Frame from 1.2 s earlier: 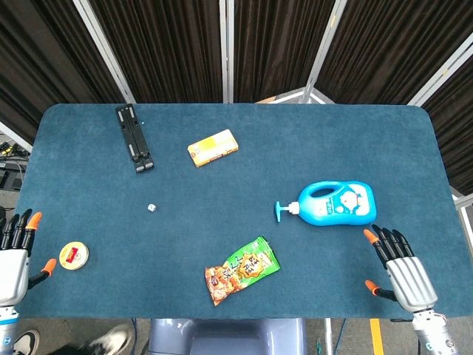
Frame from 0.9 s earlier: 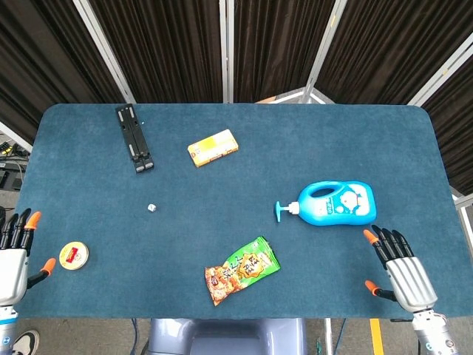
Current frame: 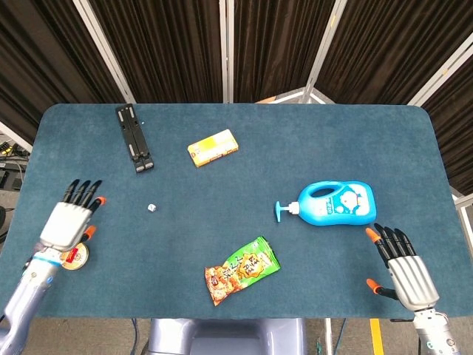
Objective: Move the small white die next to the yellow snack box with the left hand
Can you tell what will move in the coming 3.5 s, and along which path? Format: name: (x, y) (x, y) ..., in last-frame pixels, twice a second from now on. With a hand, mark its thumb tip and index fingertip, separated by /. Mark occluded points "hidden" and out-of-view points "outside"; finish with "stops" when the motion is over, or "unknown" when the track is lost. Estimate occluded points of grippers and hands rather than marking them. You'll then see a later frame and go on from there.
small white die: (152, 208) (152, 208) (152, 208) hidden hidden hidden (209, 196) (205, 179)
left robot hand: (94, 228)/(104, 200) (130, 223)/(147, 195) (145, 217)/(160, 193) (152, 217)/(163, 200) (153, 215)/(161, 203) (168, 211)/(180, 195) (164, 209)/(179, 177) (117, 223)/(124, 188)
right robot hand: (368, 280)/(367, 229) (372, 280)/(372, 228) (374, 278)/(376, 227) (375, 277)/(377, 226) stops

